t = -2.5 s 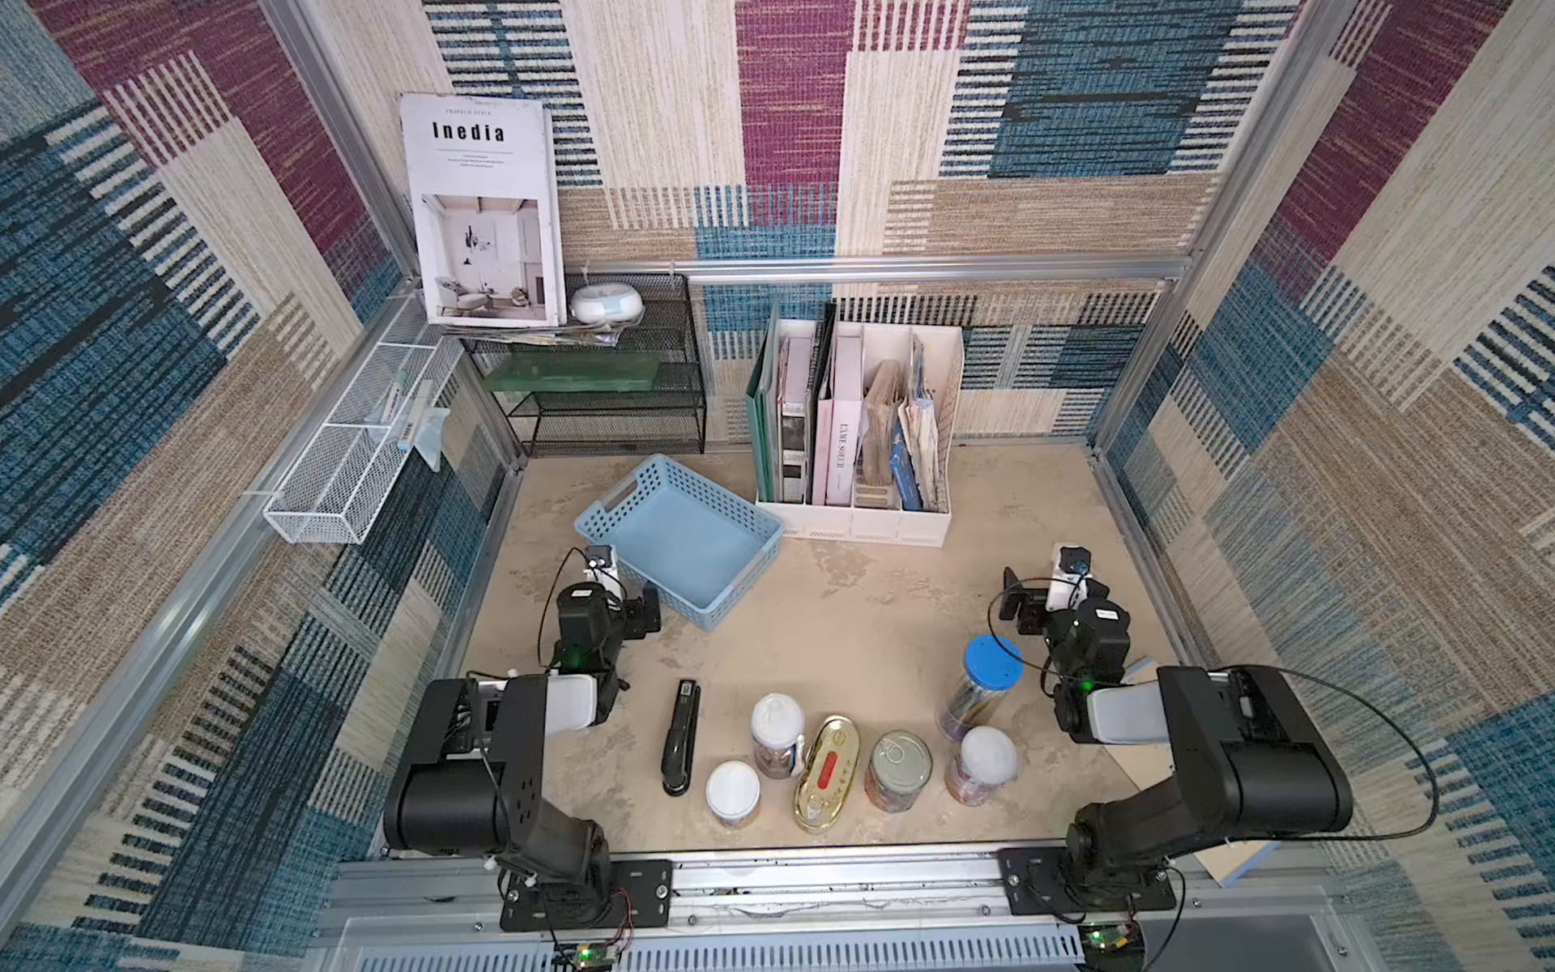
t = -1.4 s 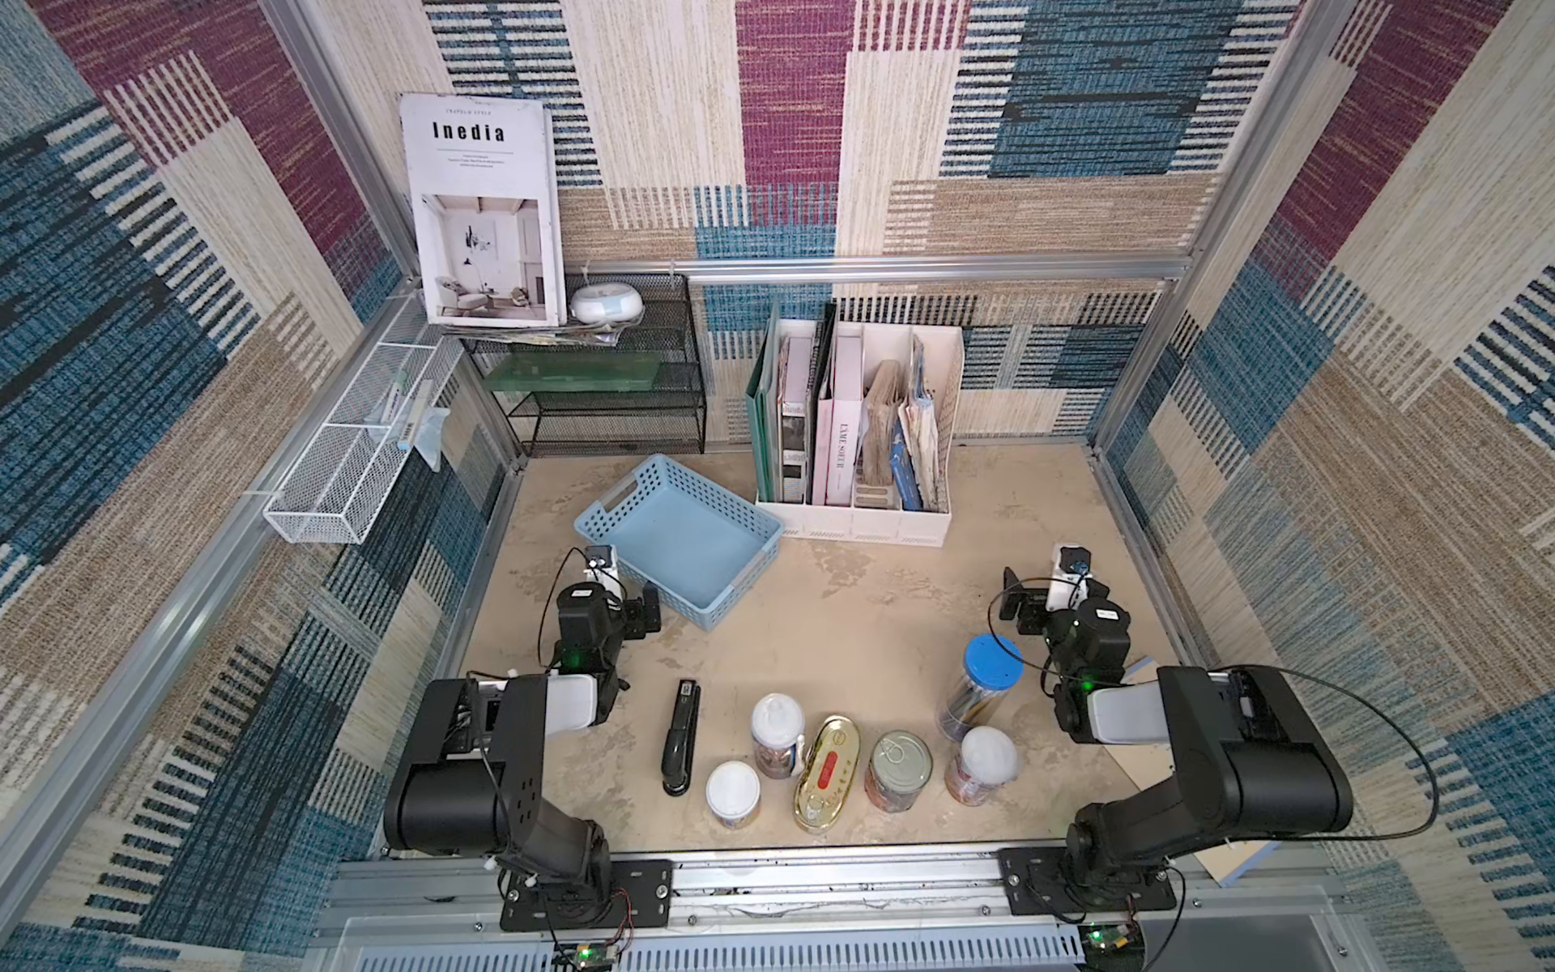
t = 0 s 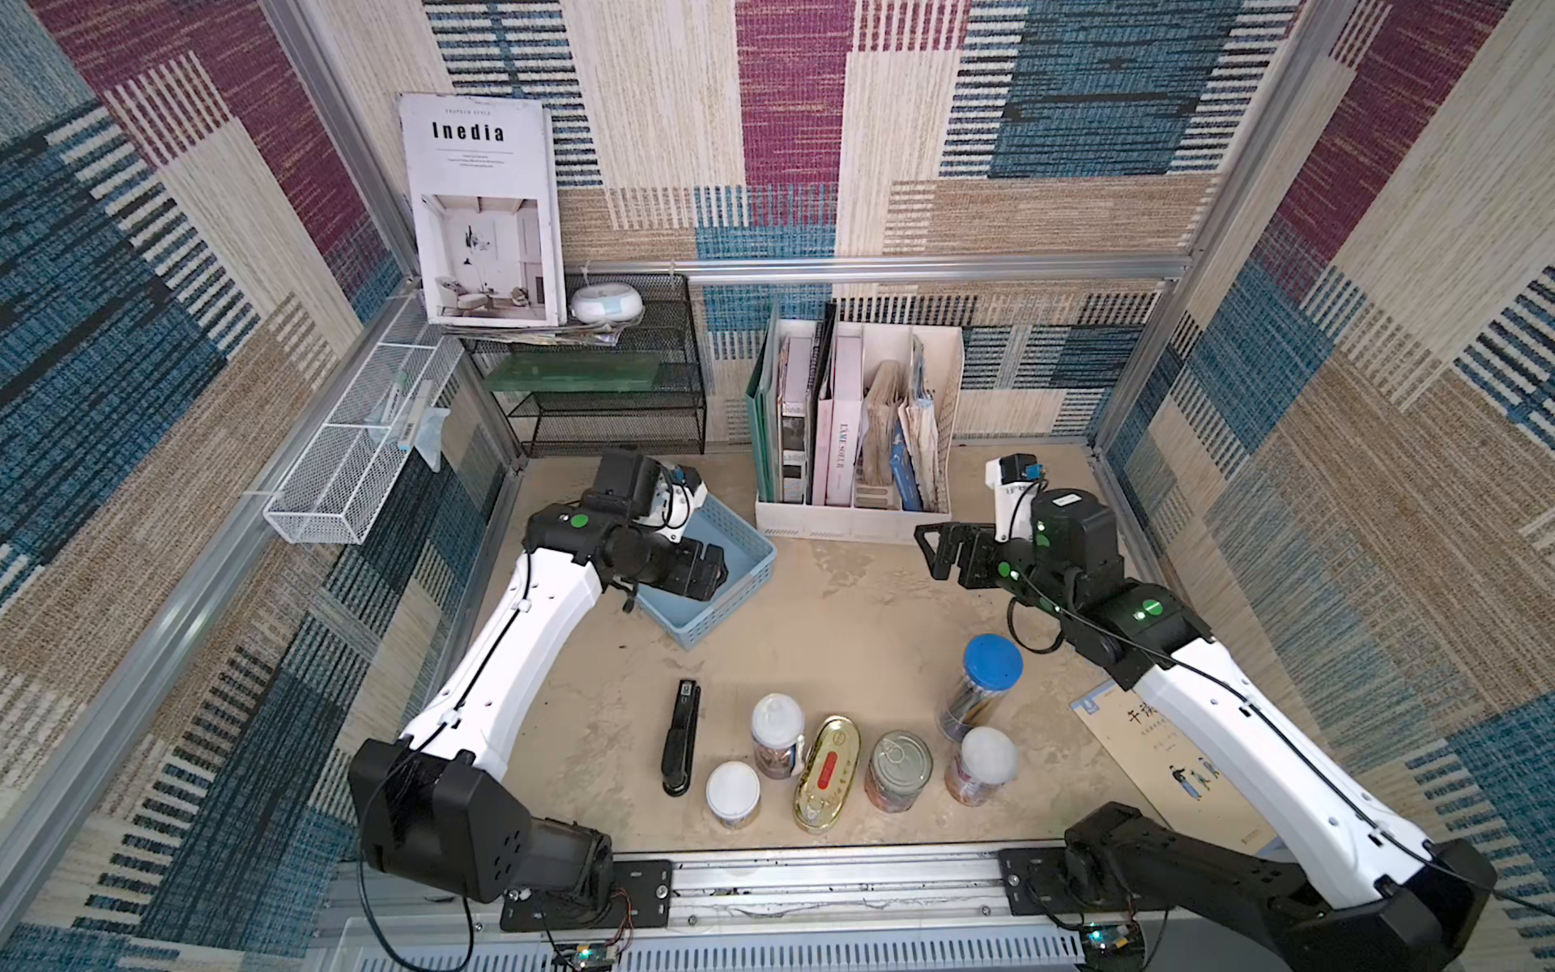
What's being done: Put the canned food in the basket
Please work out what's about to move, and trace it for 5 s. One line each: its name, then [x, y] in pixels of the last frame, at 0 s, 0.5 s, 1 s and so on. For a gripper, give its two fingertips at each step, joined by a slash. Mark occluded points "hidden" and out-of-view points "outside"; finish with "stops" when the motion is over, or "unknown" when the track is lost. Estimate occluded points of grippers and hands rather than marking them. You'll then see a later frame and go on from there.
light blue plastic basket: [675, 556] [676, 557] [680, 559] [741, 603] [790, 616] [818, 610] stops
robot's left gripper: [670, 562]/[726, 577] [684, 585]/[715, 594] [718, 606]/[721, 606] [811, 638]/[814, 638] [873, 613]/[878, 613] [866, 601]/[897, 603] [772, 600]/[829, 616] [700, 684]/[765, 702] [723, 700]/[791, 728] [744, 706]/[811, 739] [762, 708]/[805, 730]
robot's right gripper: [918, 530]/[977, 530] [916, 534]/[977, 530] [916, 546]/[975, 539] [919, 564]/[978, 555] [929, 573]/[990, 566] [940, 564]/[1004, 557] [968, 611]/[1036, 604] [972, 637]/[1034, 628] [923, 598]/[981, 583] [903, 585]/[959, 567] [902, 593]/[956, 574]

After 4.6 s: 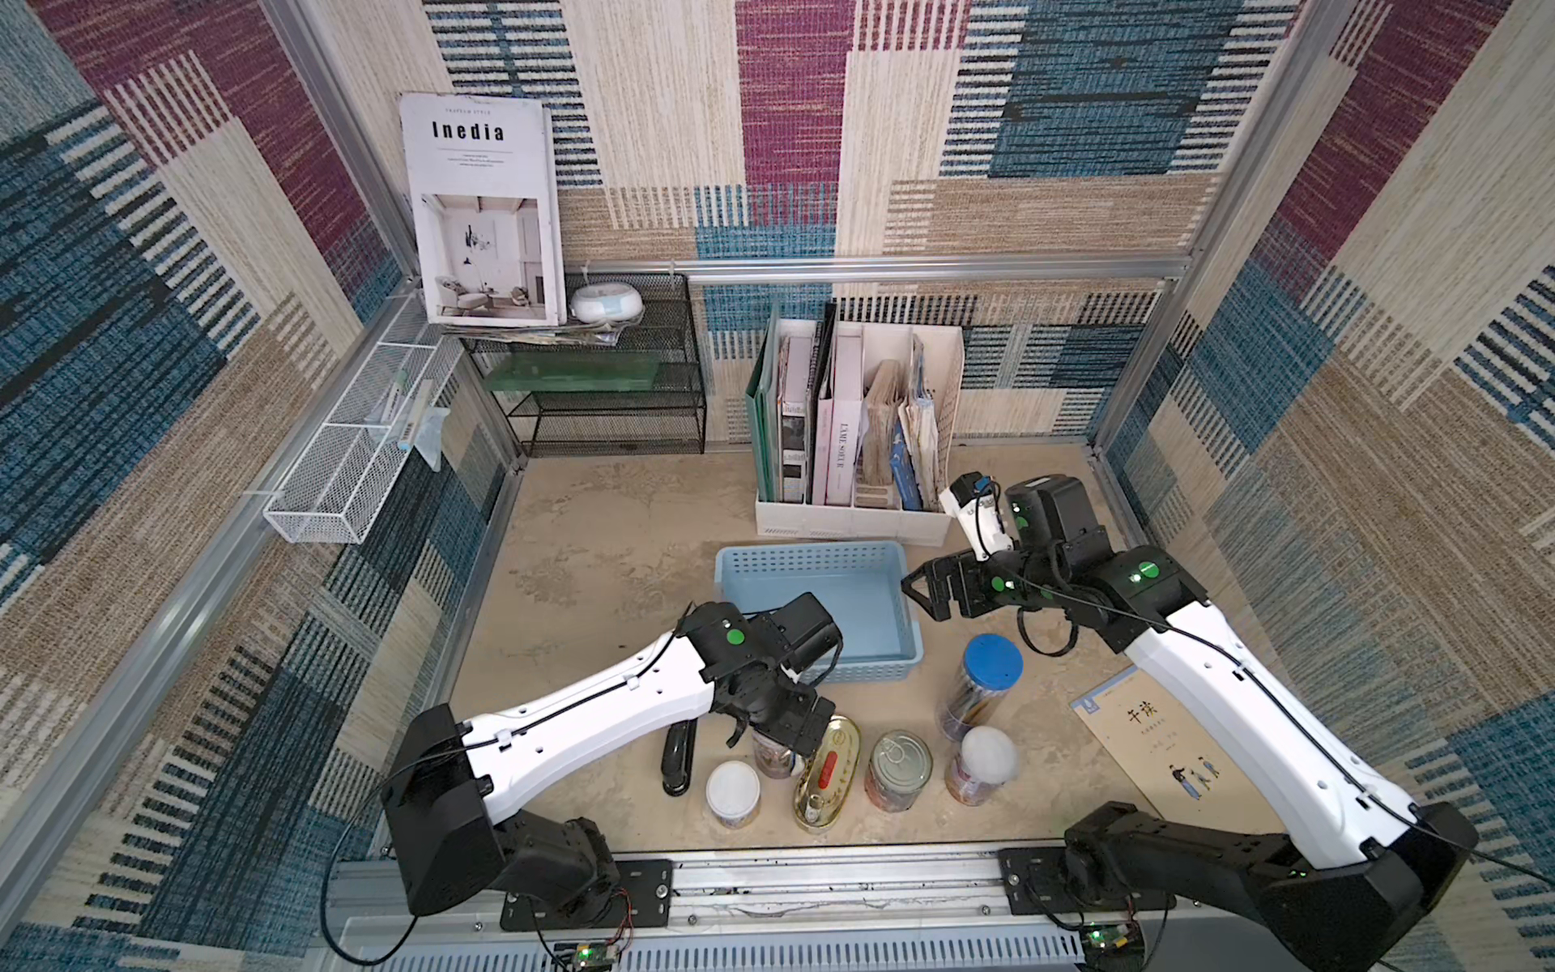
tall can with white lid and dark label: [777, 734] [777, 734] [782, 729] [782, 667] [773, 607] [761, 585] [756, 580] [750, 583] [739, 593] stops
robot's left gripper: [749, 705]/[814, 737] [762, 707]/[805, 730] [766, 690]/[814, 717] [761, 603]/[811, 631] [769, 552]/[814, 575] [742, 554]/[785, 573] [745, 549]/[786, 566] [734, 548]/[781, 566] [719, 528]/[781, 548] [800, 650]/[857, 706] [849, 743]/[898, 813]
robot's right gripper: [903, 586]/[958, 568] [903, 593]/[957, 574] [902, 591]/[955, 571] [900, 588]/[953, 568] [897, 592]/[950, 572] [893, 597]/[944, 576] [894, 603]/[945, 583] [897, 607]/[947, 587] [898, 609]/[948, 589] [922, 584]/[978, 573] [934, 576]/[991, 569]

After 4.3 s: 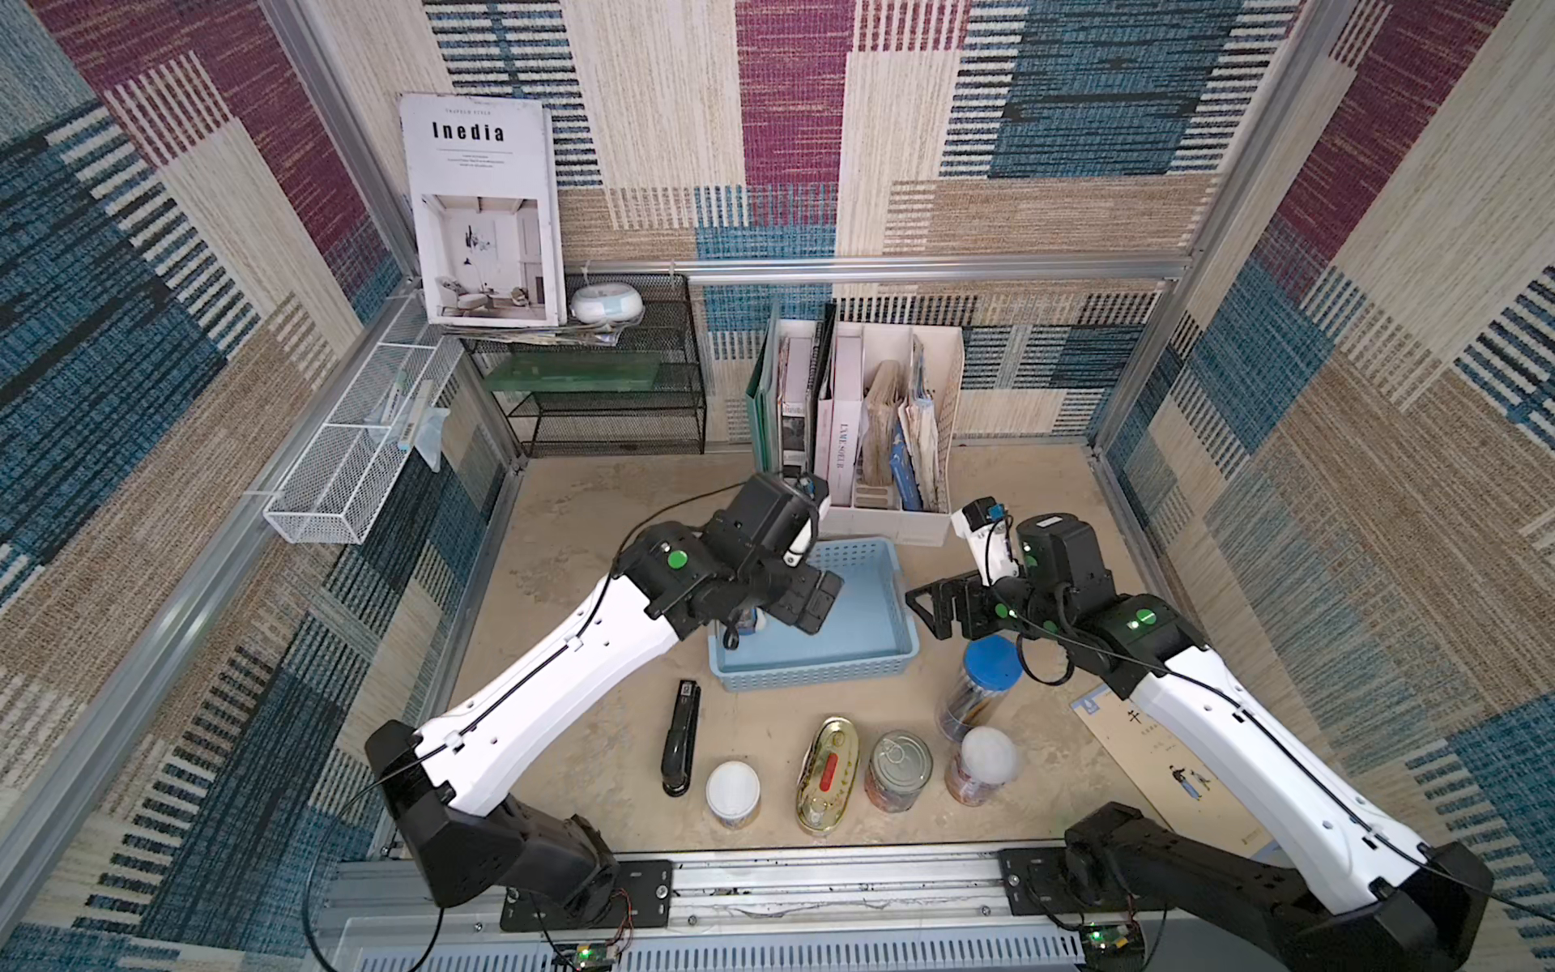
round can with metal top: [897, 770] [897, 770] [897, 770] [897, 770] [896, 771] [891, 773] [885, 757] [863, 676] [841, 595] [813, 582] [803, 579]
robot's left gripper: [766, 557]/[831, 595] [832, 733]/[883, 804] [877, 744]/[928, 813] [876, 728]/[926, 794] [865, 732]/[918, 796] [861, 741]/[912, 801] [865, 749]/[905, 795] [859, 662]/[903, 707] [825, 572]/[867, 604] [794, 569]/[835, 595] [785, 564]/[825, 586]
robot's right gripper: [908, 596]/[962, 580] [934, 572]/[991, 565] [934, 579]/[991, 571] [935, 584]/[991, 574] stops

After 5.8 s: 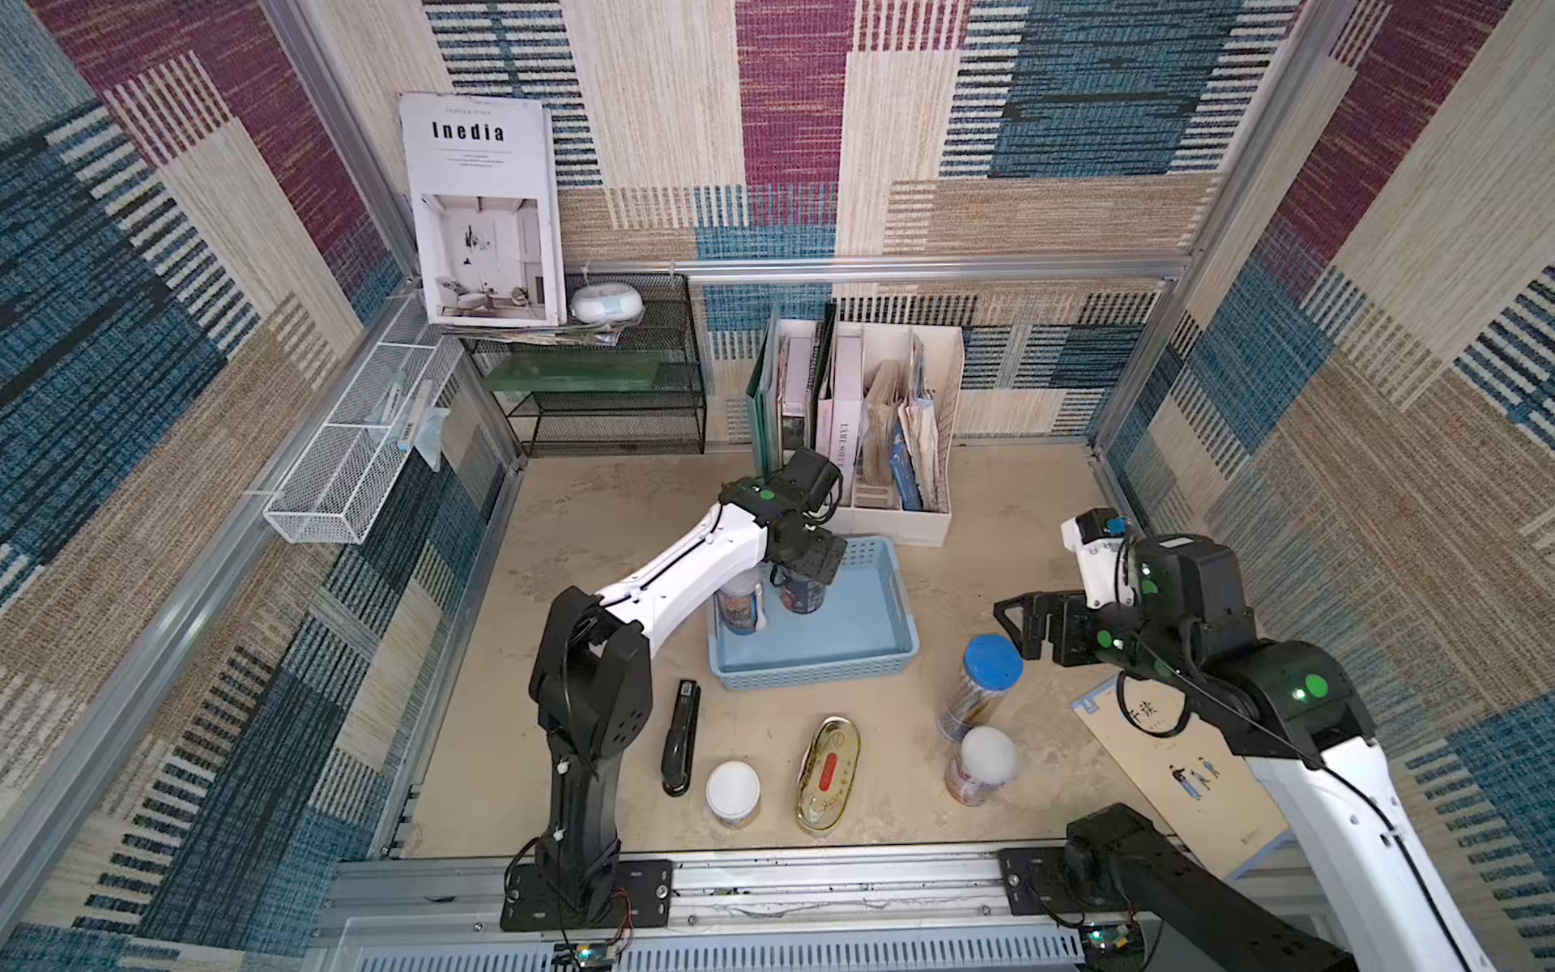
clear tube with blue lid: [979, 685] [979, 685] [979, 685] [979, 685] [979, 685] [979, 685] [979, 685] [989, 665] [1014, 614] [1016, 603] [1021, 603]
robot's left gripper: [770, 541]/[828, 564] [769, 535]/[829, 556] [764, 536]/[824, 557] [764, 535]/[824, 556] [761, 535]/[821, 556] [760, 539]/[821, 559] [758, 539]/[818, 560] [753, 540]/[813, 561] [747, 543]/[808, 564] [737, 545]/[799, 566] [725, 562]/[788, 583]
robot's right gripper: [995, 609]/[1062, 605] [1007, 726]/[1071, 729] [992, 739]/[1056, 744] [973, 748]/[1037, 745] [944, 731]/[1007, 720] [961, 715]/[1030, 710] [951, 681]/[1021, 674] [966, 659]/[1015, 655] [994, 598]/[1042, 600] [985, 582]/[1055, 590] [967, 666]/[1029, 667]

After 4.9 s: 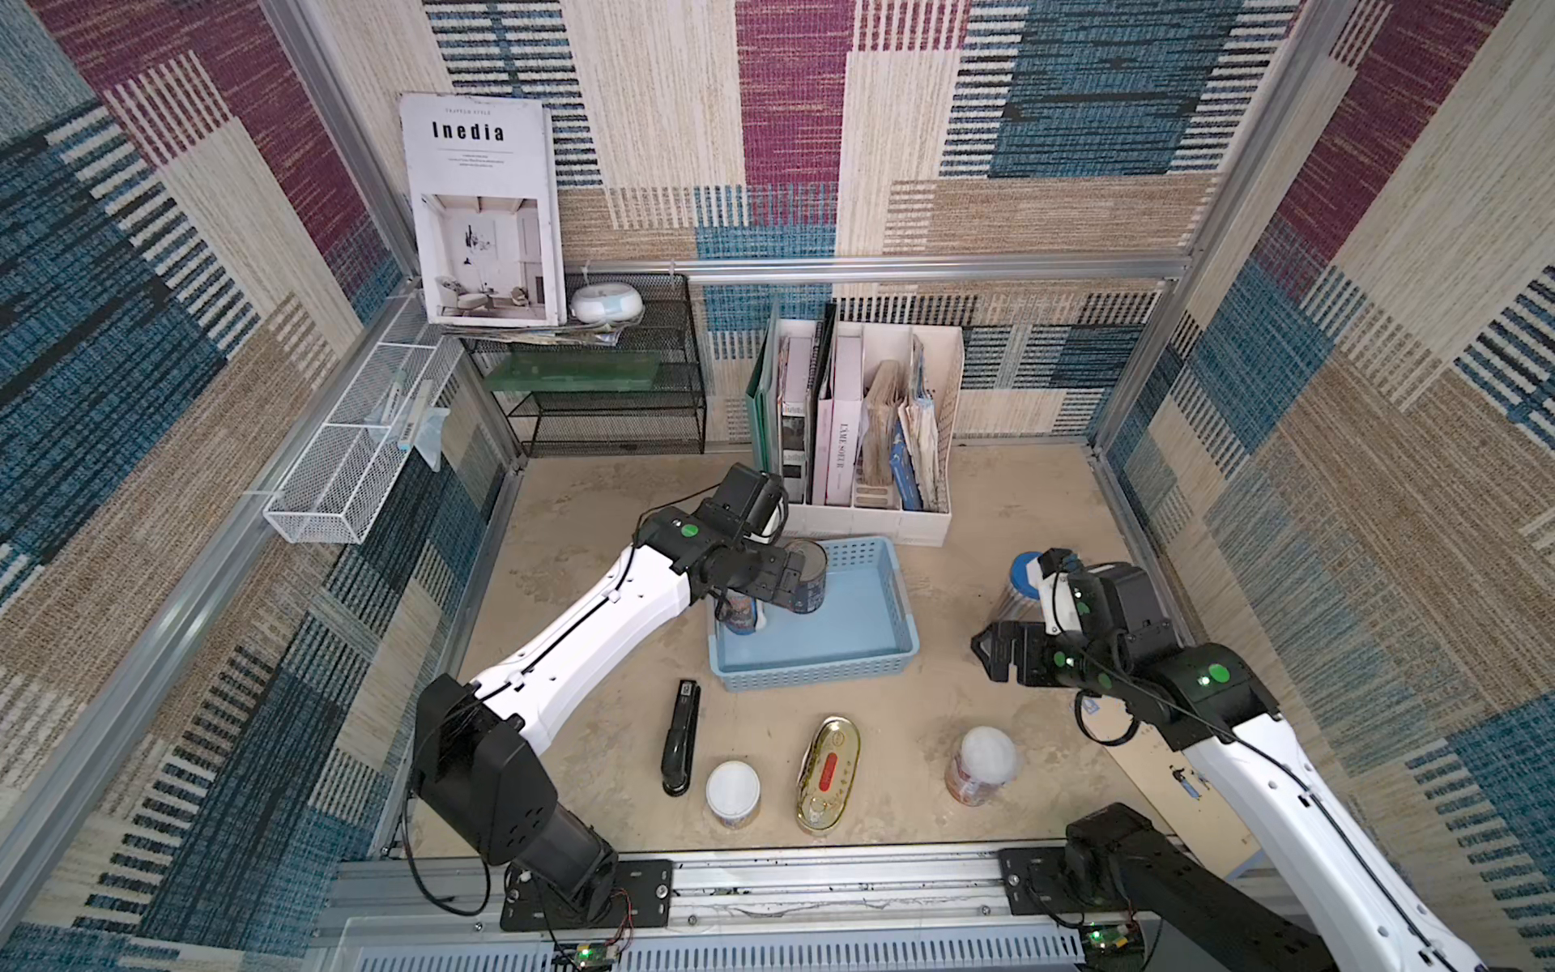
pink can with white lid: [982, 763] [980, 763] [969, 728] [901, 638] [861, 580] stops
robot's left gripper: [726, 558]/[790, 579] [716, 578]/[780, 598] [706, 582]/[771, 600] [668, 609]/[738, 625] [649, 670]/[720, 679] [667, 696]/[734, 707] [685, 763]/[751, 787] [694, 782]/[763, 814] [702, 782]/[769, 819] [707, 788]/[759, 819] [727, 773]/[770, 800]
robot's right gripper: [973, 644]/[1037, 647] [949, 746]/[1012, 742] [957, 756]/[994, 751] [881, 618]/[921, 605] [831, 577]/[865, 558] [842, 570]/[875, 554] [831, 569]/[881, 548] [843, 563]/[896, 544] [856, 573]/[911, 554] [856, 598]/[910, 579] [862, 607]/[916, 586]

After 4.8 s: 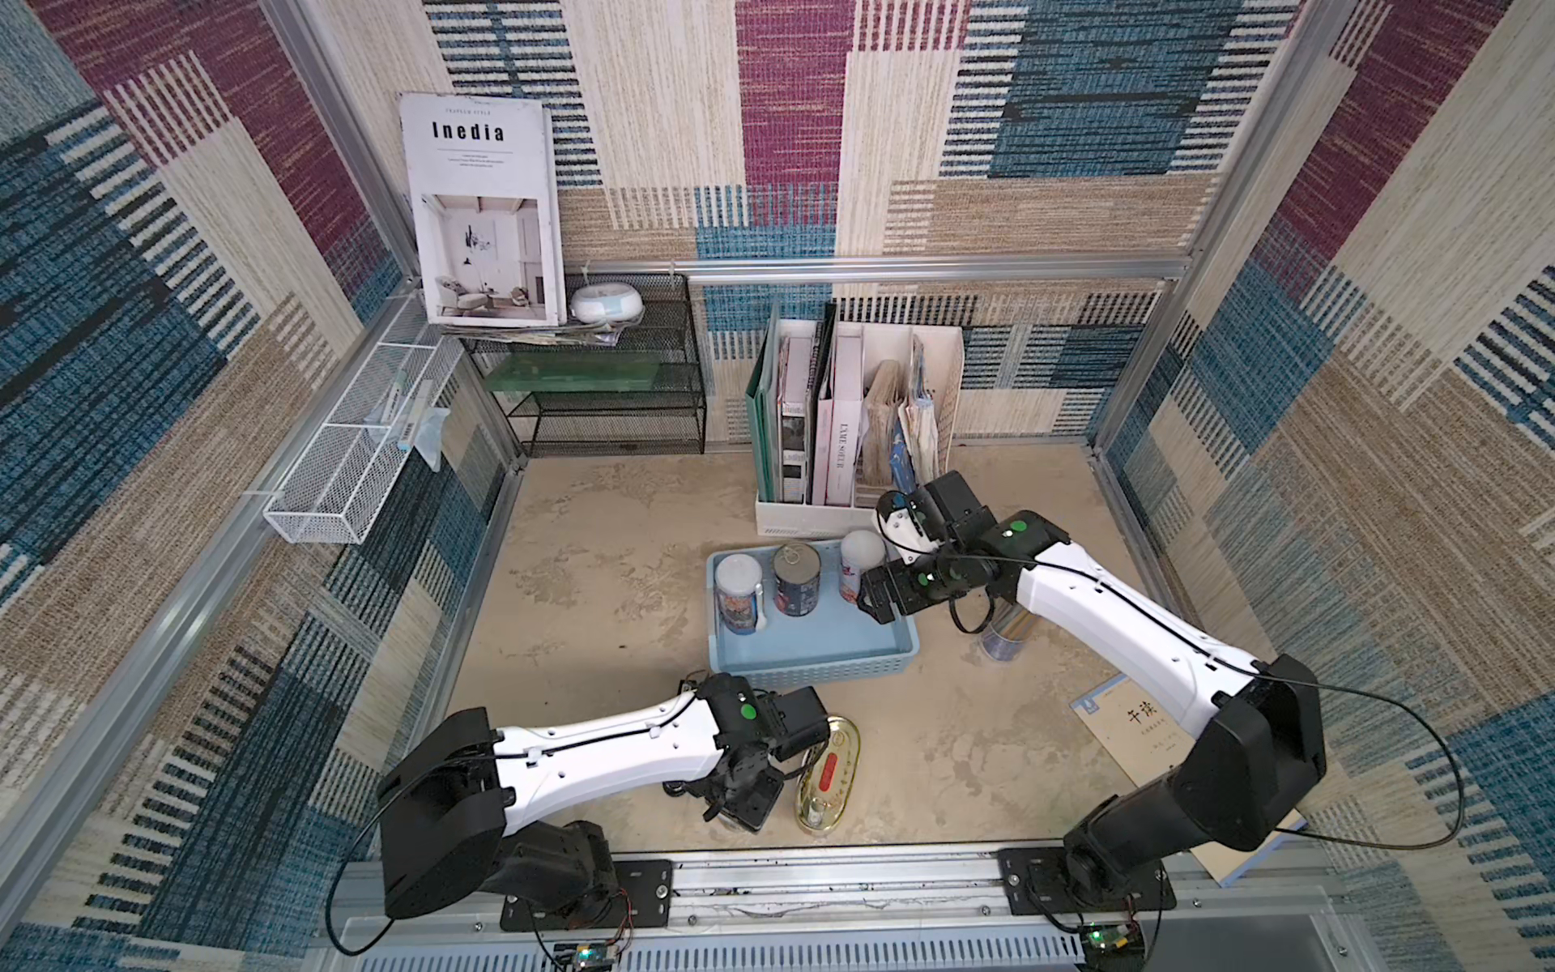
short can with white lid: [734, 795] hidden hidden [770, 629] [759, 639] stops
robot's left gripper: [715, 792]/[752, 815] [746, 720]/[793, 749] [777, 612]/[821, 641] [750, 615]/[790, 642] [736, 632]/[774, 655] [729, 643]/[766, 666] [723, 635]/[778, 666] [726, 636]/[783, 667] [724, 636]/[781, 668] [715, 631]/[772, 664] [705, 618]/[765, 651]
robot's right gripper: [859, 604]/[913, 583] [865, 602]/[919, 581] [871, 607]/[926, 586] [875, 620]/[930, 601] [860, 674]/[911, 649] [841, 750]/[890, 711] [811, 782]/[869, 757] [807, 786]/[871, 771] [791, 777]/[856, 764] [793, 765]/[844, 750] [803, 753]/[837, 734]

